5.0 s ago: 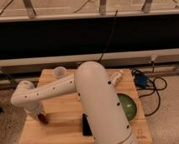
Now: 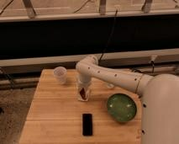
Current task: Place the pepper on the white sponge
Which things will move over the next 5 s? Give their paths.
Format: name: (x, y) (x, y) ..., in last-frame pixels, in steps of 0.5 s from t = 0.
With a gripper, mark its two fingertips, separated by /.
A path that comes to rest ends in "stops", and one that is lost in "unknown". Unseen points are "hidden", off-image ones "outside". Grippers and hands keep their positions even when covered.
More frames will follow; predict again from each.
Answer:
robot's right gripper: (82, 94)/(81, 94) (83, 93)/(82, 93) (84, 93)/(82, 93) (85, 93)/(82, 93) (85, 92)/(82, 92) (85, 92)/(83, 92) (85, 92)/(83, 92) (85, 92)/(83, 92) (89, 92)/(79, 93) (92, 92)/(75, 93) (93, 92)/(76, 92)

